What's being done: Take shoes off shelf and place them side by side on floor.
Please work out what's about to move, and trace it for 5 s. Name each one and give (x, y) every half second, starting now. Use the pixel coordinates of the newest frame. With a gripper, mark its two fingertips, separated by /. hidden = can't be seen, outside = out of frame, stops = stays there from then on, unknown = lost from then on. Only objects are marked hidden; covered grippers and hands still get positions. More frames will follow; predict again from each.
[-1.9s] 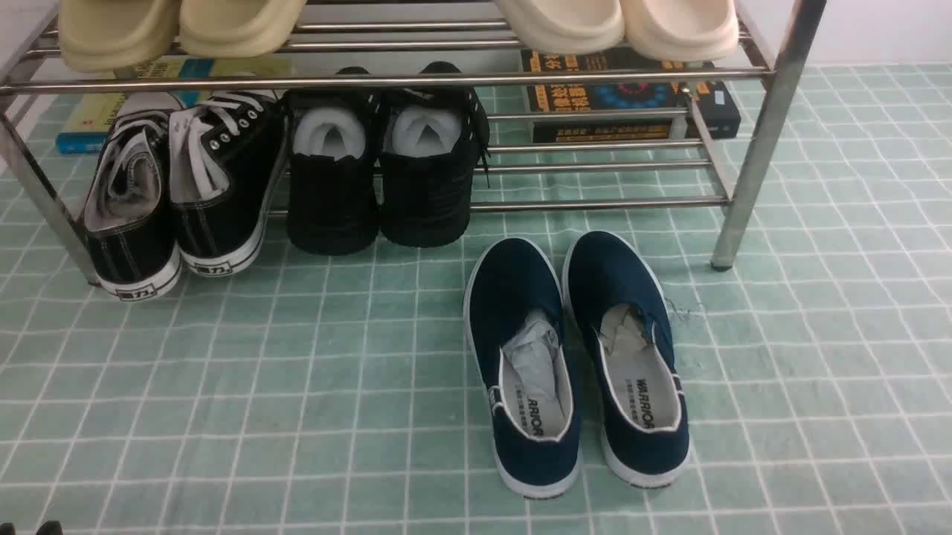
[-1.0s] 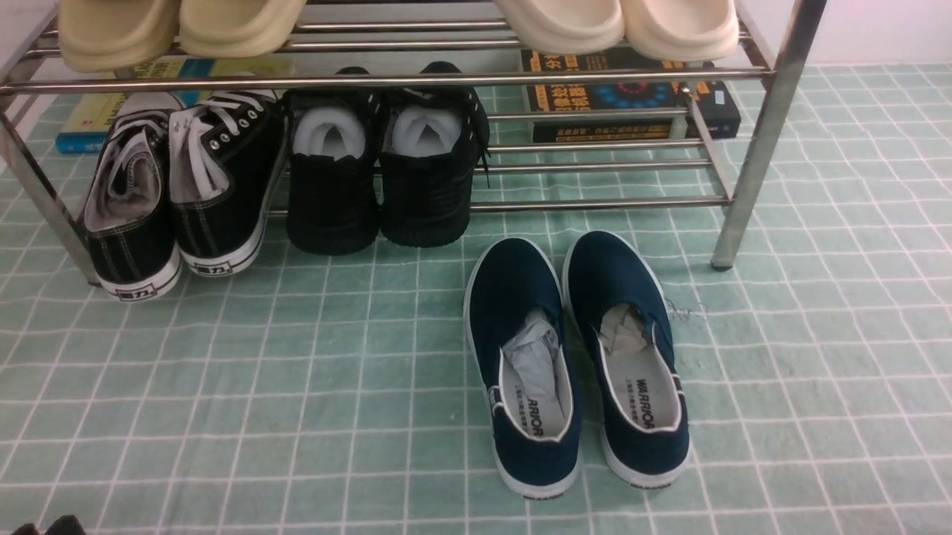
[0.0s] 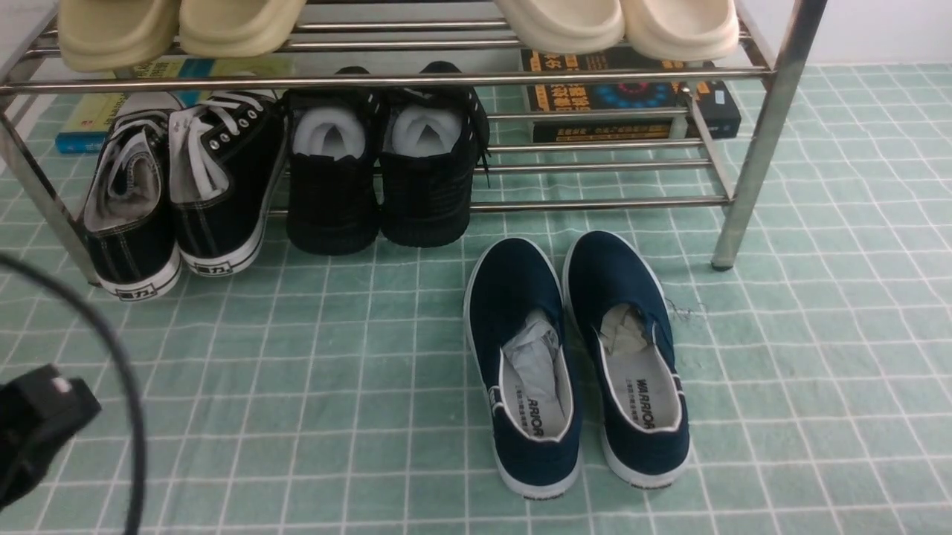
black canvas sneaker with white laces: (132, 201) (132, 201) (132, 201) (131, 202) (120, 209) (66, 260) (71, 396) (76, 393) (57, 367) (62, 367) (65, 381)
robot's left gripper: (80, 401)/(80, 401) (42, 253)/(42, 253) (37, 223)/(42, 221) (74, 215)/(117, 201) (99, 236)/(100, 236) outside outside outside outside outside outside

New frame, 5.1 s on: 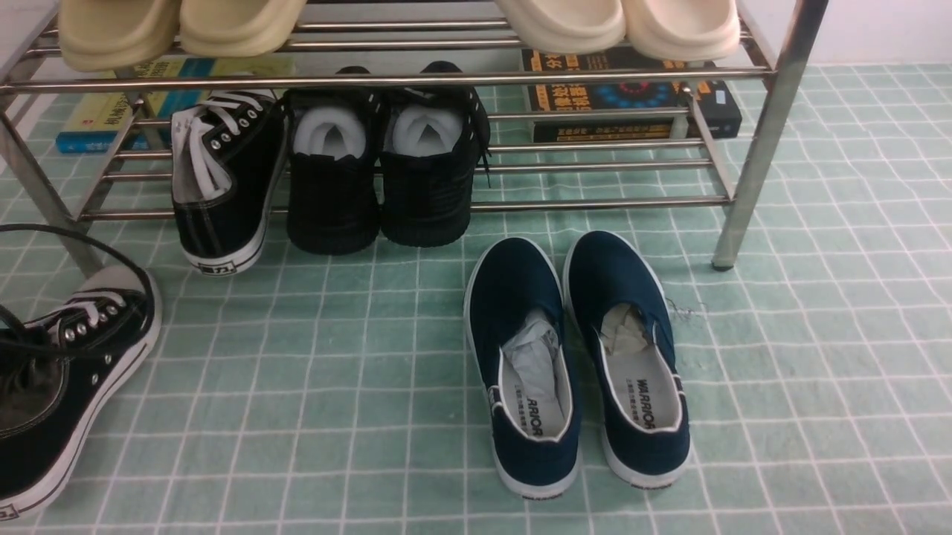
black canvas sneaker with white laces: (226, 180) (226, 180) (226, 180) (225, 182) (217, 202) (195, 268) (173, 334) (158, 382) (159, 390) stops
robot's left gripper: outside outside/(1, 376) (125, 197)/(183, 174) (161, 215)/(208, 199) (167, 242)/(169, 242) (68, 366)/(71, 365) (85, 415)/(87, 414) (87, 430)/(94, 428) (4, 431)/(73, 405) outside (90, 483)/(90, 483)

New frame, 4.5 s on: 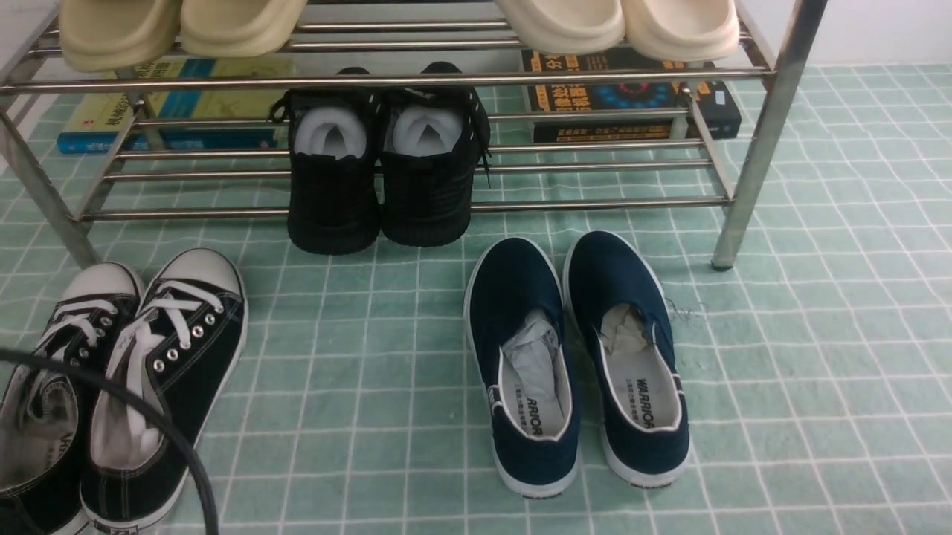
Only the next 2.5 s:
robot's left gripper: outside (90, 483)/(90, 483) (61, 517)/(61, 517) outside stops

